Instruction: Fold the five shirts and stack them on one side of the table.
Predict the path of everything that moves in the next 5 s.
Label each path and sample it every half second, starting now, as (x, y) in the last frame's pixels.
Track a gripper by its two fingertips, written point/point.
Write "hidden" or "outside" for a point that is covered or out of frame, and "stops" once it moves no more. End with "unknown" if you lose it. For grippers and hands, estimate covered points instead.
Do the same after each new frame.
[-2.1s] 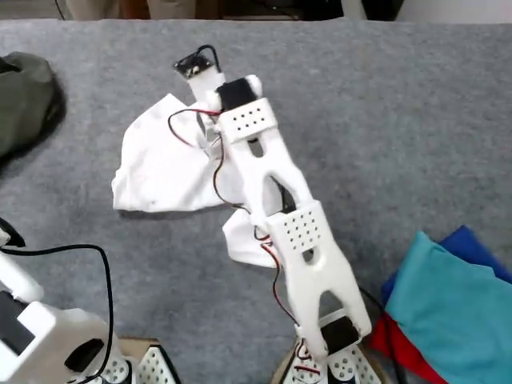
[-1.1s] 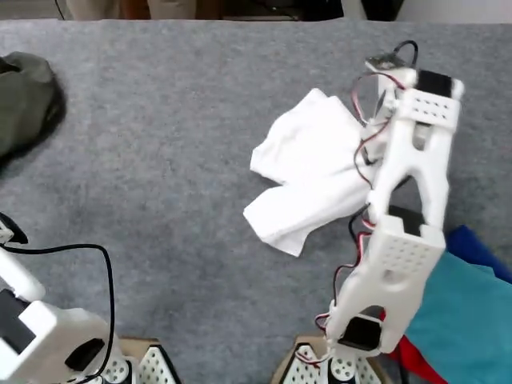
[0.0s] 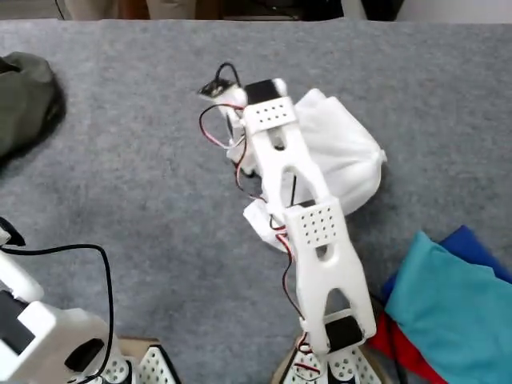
white printed T-shirt: (314, 167) (302, 164) (217, 156) (198, 160) (262, 177) (295, 184) (300, 185) (301, 186) (282, 193) (253, 204) (240, 208)
left gripper: (24, 245)/(18, 244) (34, 253)/(26, 254) (30, 255)/(23, 255) (28, 256)/(22, 256) (37, 253)/(29, 253) (72, 242)/(57, 241) (175, 199)/(146, 200) (223, 205)/(197, 209) (209, 222)/(190, 225) (169, 239)/(153, 241) (151, 246)/(138, 248)
right gripper: (250, 175)/(256, 173) (245, 140)/(251, 138) (220, 102)/(227, 100) (254, 110)/(262, 108) (350, 162)/(356, 161) (398, 176)/(405, 177) (421, 173)/(435, 177) (415, 161)/(439, 168) (377, 145)/(406, 150) (270, 147)/(298, 141) (209, 156)/(234, 143)

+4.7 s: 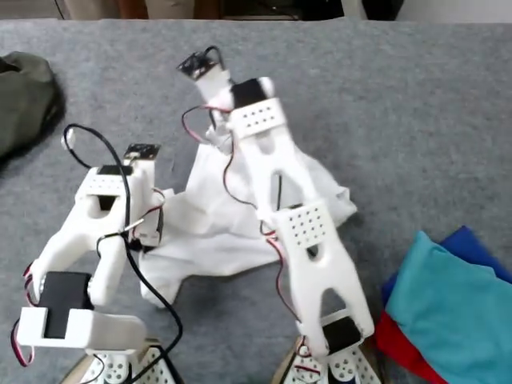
white printed T-shirt: (242, 208) (239, 208) (237, 208) (237, 207) (237, 207) (228, 180) (228, 169) (225, 206) (225, 209) stops
left gripper: (154, 246)/(139, 249) (148, 246)/(138, 247) (144, 245)/(135, 246) (142, 244)/(134, 245) (142, 244)/(134, 245) (120, 207)/(113, 209) (121, 210)/(107, 212) (141, 235)/(113, 238) (150, 206)/(116, 214) (159, 178)/(118, 190) (141, 185)/(130, 189)
right gripper: (220, 150)/(247, 139) (201, 160)/(226, 146) (200, 162)/(217, 152) (203, 155)/(215, 149) (207, 142)/(215, 139) (246, 85)/(255, 81) (301, 58)/(310, 55) (305, 121)/(314, 119) (305, 159)/(313, 157) (304, 197)/(312, 194) (310, 192)/(318, 190)

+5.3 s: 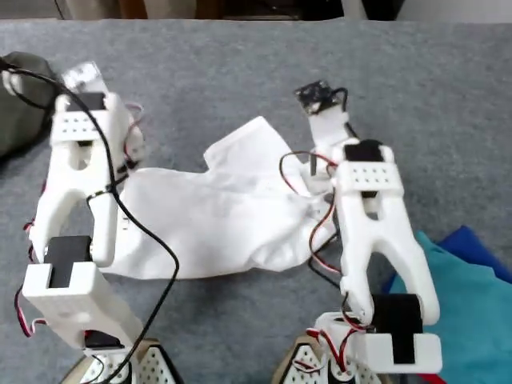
white printed T-shirt: (225, 211) (229, 190) (238, 129) (267, 152) (270, 198) (261, 198) (261, 212) (266, 219) (275, 221) (281, 228) (290, 229)
left gripper: (133, 168)/(126, 171) (133, 117)/(126, 119) (85, 51)/(78, 51) (27, 89)/(24, 90) (10, 144)/(5, 144) (51, 122)/(42, 122) (100, 126)/(91, 128) (189, 139)/(170, 142) (220, 179)/(201, 183) (252, 176)/(226, 181) (279, 162)/(253, 169)
right gripper: (318, 186)/(326, 184) (326, 124)/(335, 121) (389, 47)/(401, 46) (473, 42)/(478, 41) (484, 57)/(495, 56) (395, 19)/(410, 17) (316, 32)/(327, 28) (366, 105)/(375, 103) (412, 168)/(421, 167) (430, 202)/(438, 201) (435, 210)/(443, 209)

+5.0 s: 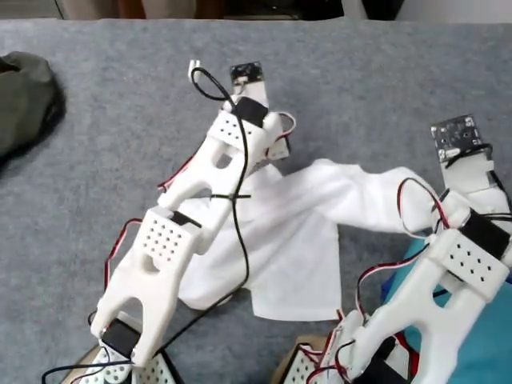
white printed T-shirt: (290, 229) (290, 229) (291, 229) (285, 225) (286, 210) (294, 189) (302, 168) (292, 174) (266, 222) (240, 195) (224, 165)
left gripper: (279, 162)/(253, 169) (278, 168)/(256, 172) (276, 171)/(263, 173) (261, 155)/(254, 156) (213, 134)/(205, 135) (146, 118)/(138, 118) (79, 102)/(71, 102) (16, 139)/(8, 138) (14, 157)/(6, 155) (69, 118)/(61, 118) (83, 84)/(76, 86)
right gripper: (435, 210)/(443, 209) (435, 210)/(443, 209) (435, 210)/(443, 209) (424, 184)/(432, 182) (430, 138)/(441, 136) (454, 91)/(469, 90) (478, 44)/(497, 44) (510, 38)/(510, 38) (456, 82)/(474, 82) (318, 46)/(330, 41) (288, 8)/(298, 7)

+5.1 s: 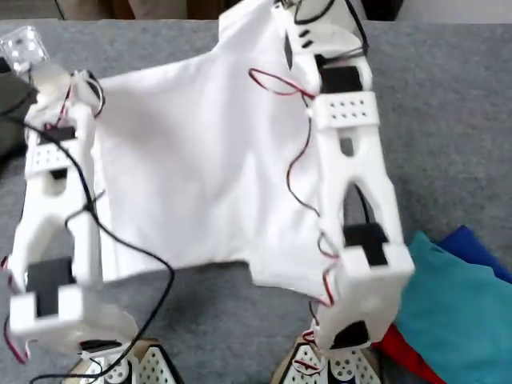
white printed T-shirt: (221, 158) (218, 147) (222, 160) (229, 182) (234, 187) (237, 192) (237, 202) (237, 206) (235, 207) stops
left gripper: (86, 78)/(79, 79) (92, 67)/(84, 69) (103, 94)/(96, 96) (119, 140)/(112, 142) (127, 177)/(119, 179) (128, 178)/(121, 180) (128, 203)/(121, 205) (124, 215)/(116, 217) (127, 231)/(111, 231) (129, 246)/(106, 244) (118, 231)/(91, 232)
right gripper: (282, 0)/(292, 0) (280, 0)/(289, 0) (288, 26)/(297, 25) (308, 80)/(317, 76) (330, 89)/(339, 87) (334, 131)/(342, 129) (346, 226)/(354, 224) (344, 257)/(353, 255) (335, 251)/(351, 246) (327, 245)/(348, 238) (277, 220)/(302, 207)

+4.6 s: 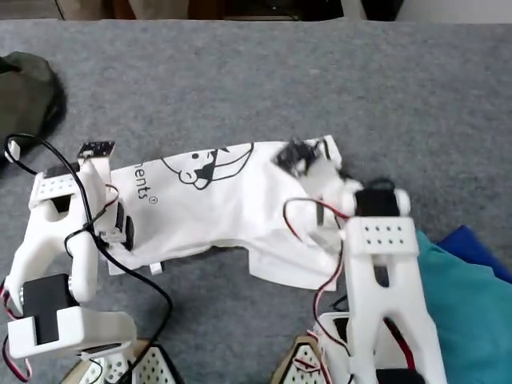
left gripper: (130, 250)/(105, 247) (115, 226)/(88, 228) (118, 231)/(90, 234) (119, 230)/(92, 233) (126, 217)/(100, 222) (136, 204)/(110, 212) (138, 211)/(113, 218) (130, 210)/(109, 215) (126, 228)/(108, 232) (122, 244)/(110, 247) (120, 249)/(111, 251)
right gripper: (325, 244)/(348, 236) (265, 214)/(290, 199) (262, 242)/(283, 229) (267, 239)/(287, 227) (298, 176)/(318, 164) (298, 151)/(317, 141) (304, 130)/(324, 121) (312, 114)/(332, 105) (324, 130)/(343, 123) (318, 194)/(336, 187) (340, 200)/(353, 196)

